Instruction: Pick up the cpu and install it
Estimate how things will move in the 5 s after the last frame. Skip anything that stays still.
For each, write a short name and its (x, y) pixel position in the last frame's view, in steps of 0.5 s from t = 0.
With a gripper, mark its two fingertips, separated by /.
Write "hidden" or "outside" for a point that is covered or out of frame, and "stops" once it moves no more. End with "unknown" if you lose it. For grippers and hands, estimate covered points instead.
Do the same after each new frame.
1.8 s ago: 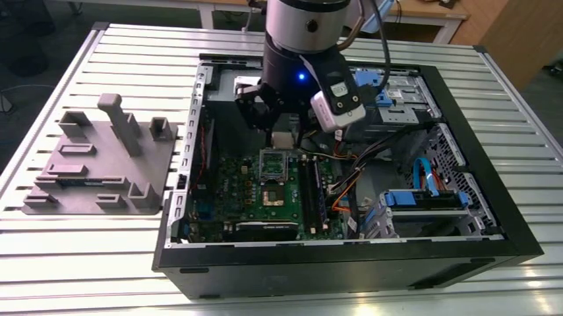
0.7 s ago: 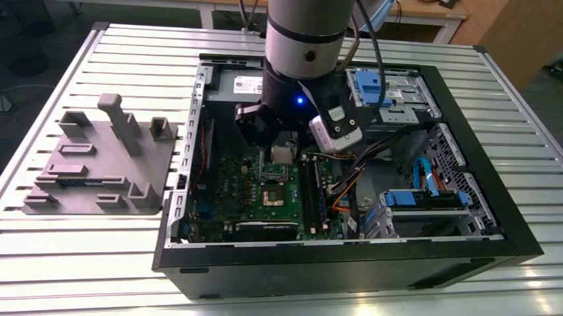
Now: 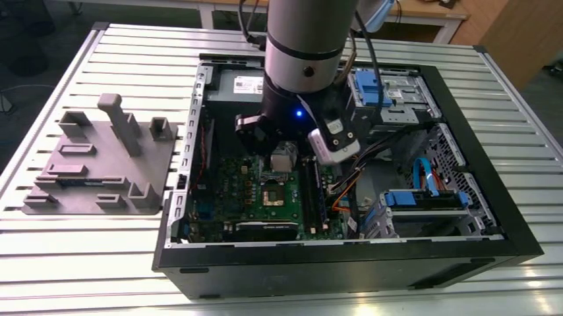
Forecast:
square silver CPU: (281, 162) (280, 166) (280, 170) (280, 175) (279, 179) (279, 181) (278, 183) (277, 185) (275, 188) stops
gripper: (295, 167)/(272, 168) (295, 171)/(271, 171) (294, 174)/(271, 174) (294, 178)/(271, 179) (294, 184)/(271, 185) (292, 187)/(270, 187) (292, 188)/(270, 188) (291, 189)/(269, 190) (290, 192)/(268, 192) stops

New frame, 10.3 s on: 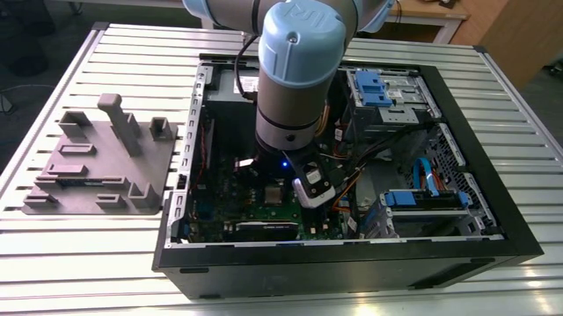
gripper: (286, 196)/(267, 197) (286, 196)/(267, 197) (286, 196)/(266, 197) (288, 195)/(265, 196) (288, 191)/(265, 192) (281, 191)/(272, 192) (277, 191)/(277, 191) (277, 191)/(277, 191) (277, 191)/(277, 191) stops

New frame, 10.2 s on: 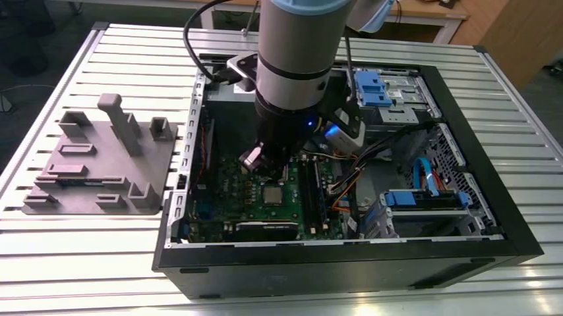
gripper: (277, 178)/(277, 178) (278, 178)/(278, 178) (282, 176)/(282, 176) (286, 172)/(286, 172) (291, 167)/(291, 167) (294, 163)/(294, 163) stops

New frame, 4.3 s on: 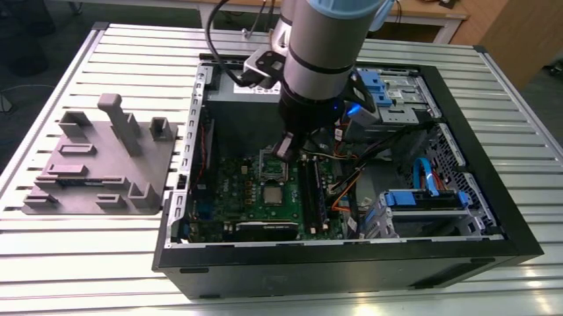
gripper: (292, 161)/(292, 161) (292, 161)/(292, 161) (291, 155)/(291, 155) (297, 156)/(296, 156) (300, 155)/(300, 155) (300, 154)/(300, 154) (300, 150)/(300, 150) stops

